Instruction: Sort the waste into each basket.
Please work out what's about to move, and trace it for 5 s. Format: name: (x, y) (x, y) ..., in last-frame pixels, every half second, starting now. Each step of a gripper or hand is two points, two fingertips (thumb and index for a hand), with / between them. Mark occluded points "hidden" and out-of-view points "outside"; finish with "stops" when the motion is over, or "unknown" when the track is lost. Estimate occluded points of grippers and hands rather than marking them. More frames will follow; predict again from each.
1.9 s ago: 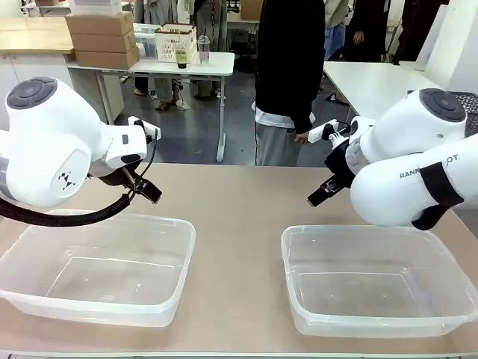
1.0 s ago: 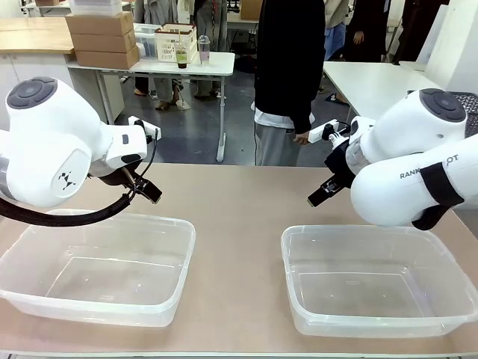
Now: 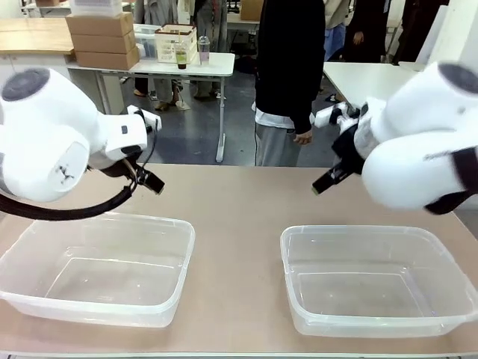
dark gray woven basket: hidden (450, 114) (450, 114) (450, 114) (425, 149) (412, 181) (410, 187) stops
crushed red can: hidden hidden hidden hidden (403, 150) (392, 174) (389, 180) (391, 183) (393, 182) (409, 185) (408, 184)
dented red can: hidden hidden hidden hidden (387, 141) (379, 160) (376, 165) hidden hidden (400, 194) (390, 185)
clear plastic bottle: hidden hidden hidden hidden (426, 155) (420, 178) (419, 184) (423, 185) stops
hand on the left: (294, 141)/(300, 144) (296, 141)/(302, 145) (301, 132)/(298, 138) (287, 136)/(283, 142) (277, 144)/(275, 150) (283, 149)/(281, 155) (290, 153)/(288, 160) (389, 180)/(388, 193) (390, 170)/(387, 183) (391, 165)/(385, 177) (413, 166)/(405, 182)
hand on the right: outside outside (366, 81)/(374, 82) (407, 88)/(415, 90) (419, 121)/(431, 124) (422, 152)/(436, 151) (430, 130)/(443, 141) (402, 155)/(411, 163) (397, 161)/(410, 175) (408, 166)/(420, 175) (400, 158)/(411, 166)
robot's left gripper: (158, 191)/(133, 176) (143, 165)/(109, 146) (148, 173)/(116, 153) (142, 157)/(133, 164) (54, 78)/(68, 119) (86, 104)/(93, 137) (80, 100)/(87, 134) (81, 101)/(88, 135) (31, 165)/(13, 175) (5, 190)/outside outside
robot's right gripper: (342, 175)/(316, 190) (396, 157)/(359, 173) (390, 160)/(353, 171) (393, 128)/(382, 96) outside (456, 114)/(476, 57) (464, 116)/outside (462, 115)/outside (334, 151)/(324, 101) (272, 203)/(242, 168) (233, 242)/(191, 206)

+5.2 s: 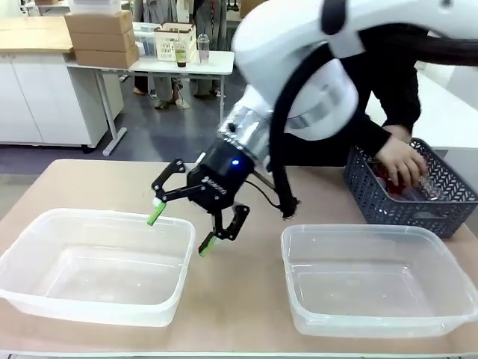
clear plastic bin: (96, 268) (96, 268) (96, 268) (96, 268) (95, 268) (92, 269) (90, 275) (93, 272) (114, 260) (151, 240) (176, 230)
crushed red can: (402, 182) (398, 183) (394, 179) (387, 177) (387, 170) (389, 171) (390, 176) (395, 181) (397, 182) (388, 175) (387, 181)
dented red can: (383, 179) (383, 179) hidden hidden (380, 180) (381, 180) hidden hidden hidden (388, 194) (390, 197)
hand on the left: (426, 168)/(417, 185) (396, 169)/(395, 187) (396, 172)/(396, 188) (395, 159)/(391, 172) (400, 159)/(399, 173) (385, 159)/(381, 174) (397, 163)/(396, 182) (401, 169)/(401, 184) (396, 168)/(394, 182) (392, 157)/(385, 174) (396, 171)/(393, 186)
hand on the right: (391, 151)/(402, 161) (391, 151)/(402, 166) (393, 160)/(408, 169) (394, 164)/(408, 173) (400, 160)/(412, 169) (396, 161)/(403, 167) (392, 152)/(398, 156) (394, 153)/(399, 158) (394, 152)/(398, 162) (388, 144)/(397, 157) (385, 144)/(394, 154)
robot's left gripper: outside (11, 224)/outside (8, 237)/outside (7, 257)/outside (3, 264)/outside (4, 268)/(3, 267) (3, 267)/(2, 267) (3, 263)/(2, 262) (25, 245)/(23, 244) (69, 211)/(67, 211) (69, 222)/(68, 222)
robot's right gripper: (199, 256)/(151, 224) (199, 253)/(150, 232) (195, 267)/(151, 253) (202, 269)/(162, 256) (194, 275)/(156, 265) (190, 281)/(163, 275) (176, 282)/(171, 281) (177, 284)/(175, 284) (218, 266)/(216, 265) (282, 248)/(279, 247) (278, 248)/(275, 247)

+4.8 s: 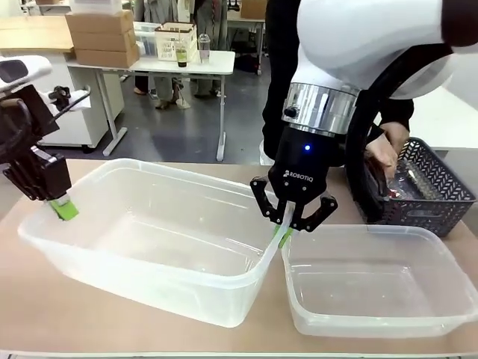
clear plastic bin: (158, 239) (202, 216) (240, 193) (232, 185) stops
crushed red can: (385, 182) (388, 181) (390, 170) (385, 169) (382, 163) (364, 156) (300, 154) (235, 153) (211, 167) (196, 185) (182, 203)
crushed black and silver can: hidden hidden hidden hidden hidden (383, 171) (381, 168) (378, 164) (328, 170) (266, 177) (204, 184)
dented red can: (388, 194) (391, 200) (382, 183) (381, 182) (379, 179) (378, 180) (381, 182) (383, 184) (383, 180) (384, 175) (384, 169)
hand on the left: (394, 163)/(391, 178) (398, 182)/(397, 198) (401, 150)/(391, 164) (395, 154)/(389, 166) (380, 152)/(374, 164) (363, 139)/(358, 151) (302, 136)/(294, 154) (241, 134)/(231, 157) (234, 126)/(222, 146) (241, 117)/(228, 133) (247, 108)/(233, 120)
hand on the right: (387, 145)/(397, 155) (381, 142)/(391, 152) (396, 153)/(408, 159) (386, 142)/(397, 151) (389, 153)/(397, 163) (385, 154)/(393, 165) (384, 157)/(391, 166) (383, 160)/(390, 168) (381, 162)/(393, 170) (379, 163)/(397, 172) (376, 164)/(402, 174)
robot's left gripper: (69, 217)/(67, 217) (98, 217)/(96, 218) (147, 202)/(144, 204) (145, 189)/(142, 190) stops
robot's right gripper: (279, 249)/(276, 248) (305, 215)/(302, 215) (319, 167)/(316, 167) (308, 168)/(306, 168) stops

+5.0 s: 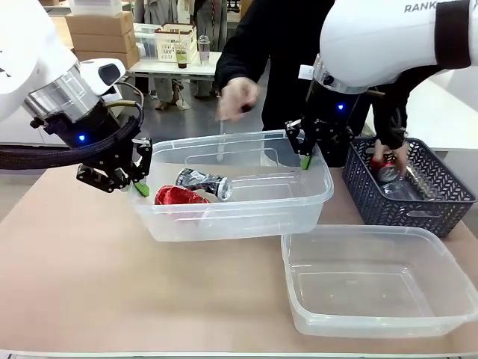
clear plastic bin: (232, 186) (232, 186) (232, 186) (232, 186) (232, 186) (233, 185) (235, 174) (234, 151) (230, 154) stops
crushed red can: (182, 203) (182, 204) (182, 205) (181, 206) (181, 206) (182, 206) (186, 196) (191, 169) (189, 172) stops
crushed black and silver can: (204, 184) (200, 185) (196, 185) (192, 186) (190, 186) (191, 185) (193, 174) (193, 149) (190, 153) stops
dented red can: (384, 169) (333, 175) (283, 181) (232, 186) (225, 186) (225, 185) (227, 174) (226, 149) (223, 153) stops
hand on the left: (247, 108)/(233, 120) (241, 116)/(228, 128) (235, 124)/(224, 136) (229, 132)/(219, 144) (199, 120)/(204, 136) (164, 108)/(165, 142) (165, 109)/(169, 150) (171, 100)/(179, 139) (176, 113)/(176, 145) stops
hand on the right: (376, 164)/(402, 174) (384, 146)/(402, 156) (392, 127)/(402, 139) (400, 109)/(403, 121) (346, 104)/(337, 126) (292, 92)/(287, 131) (286, 96)/(281, 144) (284, 97)/(273, 140) (284, 110)/(273, 146) stops
robot's left gripper: (145, 192)/(142, 193) (145, 192)/(142, 193) (145, 192)/(142, 193) (145, 192)/(142, 193) (145, 192)/(142, 193) (145, 192)/(142, 193) (151, 181)/(148, 182) (156, 150)/(154, 151) (154, 154)/(152, 155) stops
robot's right gripper: (306, 167)/(304, 167) (306, 167)/(304, 167) (306, 167)/(304, 167) (306, 167)/(304, 167) (306, 167)/(304, 167) (306, 167)/(304, 167) (307, 155)/(305, 155) (300, 141)/(298, 141) (297, 144)/(296, 144) stops

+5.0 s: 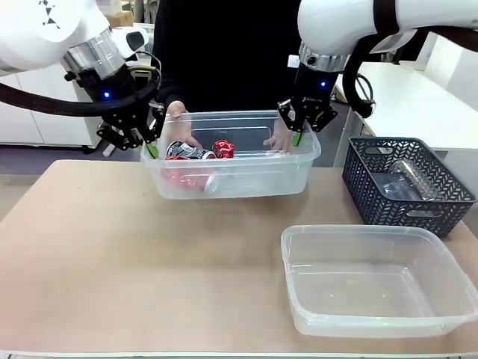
clear plastic bin: (232, 155) (231, 159) (232, 155) (233, 152) (231, 151) (229, 150) (203, 154) (162, 161) (121, 168) (81, 175) (67, 179)
crushed red can: (190, 173) (190, 178) (193, 172) (196, 167) (195, 166) (193, 166) hidden hidden hidden hidden (85, 185)
hand on the left: (176, 114)/(176, 146) (176, 118)/(176, 150) (182, 117)/(182, 146) (186, 115)/(186, 143) (184, 114)/(184, 142) (182, 113)/(181, 141) outside outside outside outside outside
hand on the right: (284, 111)/(274, 147) (284, 114)/(274, 150) (285, 112)/(275, 148) (286, 111)/(275, 146) (285, 110)/(273, 145) (279, 109)/(270, 143) (279, 115)/(274, 145) (283, 126)/(281, 149) (288, 136)/(289, 154) (292, 147)/(297, 158) outside
robot's left gripper: (157, 155)/(151, 156) (167, 140)/(133, 150) (131, 125)/(89, 138) (128, 140)/(84, 152) (127, 136)/(82, 148) (129, 136)/(85, 149) (260, 202)/(207, 222) (283, 214)/(229, 235) (303, 250)/(245, 265) (309, 279)/(252, 288) (312, 272)/(258, 281)
robot's right gripper: (299, 144)/(295, 144) (307, 135)/(290, 134) (345, 133)/(307, 127) (355, 156)/(313, 147) (353, 151)/(311, 142) (356, 152)/(314, 143) (432, 188)/(384, 180) (432, 188)/(384, 180) (432, 188)/(384, 180) (447, 201)/(399, 192) (473, 221)/(423, 210)

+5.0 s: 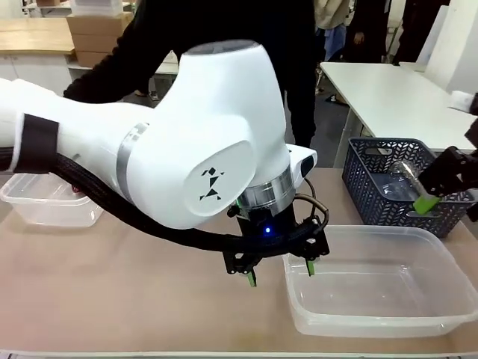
clear plastic bin: (377, 281) (377, 281) (377, 281) (377, 281) (377, 281) (377, 281) (376, 282) (376, 280) (381, 274) (324, 213) (267, 187)
hand on the left: outside outside outside outside outside (388, 168)/(377, 177) (384, 167)/(374, 175) (384, 156)/(372, 166) (399, 180)/(389, 192) outside (401, 174)/(398, 184)
hand on the right: outside outside outside (380, 118)/(397, 132) (382, 129)/(396, 144) (386, 147)/(395, 163) (387, 171)/(398, 180) (392, 170)/(398, 186) (391, 156)/(400, 177) (409, 165)/(421, 179) (407, 160)/(425, 171)
robot's left gripper: (312, 272)/(258, 281) (315, 294)/(265, 299) (312, 290)/(263, 296) (317, 286)/(268, 290) (311, 277)/(265, 280) (298, 286)/(286, 286) (296, 283)/(287, 284) (289, 282)/(287, 282) (285, 269)/(283, 269) (215, 211)/(213, 212) (157, 185)/(156, 186)
robot's right gripper: (473, 221)/(423, 210) outside/(427, 225) outside/(440, 235) (477, 237)/(434, 238) (460, 251)/(422, 253) (453, 256)/(426, 257) (437, 273)/(429, 273) (437, 271)/(435, 271) (460, 272)/(457, 272) (410, 199)/(408, 199) (338, 168)/(336, 168)

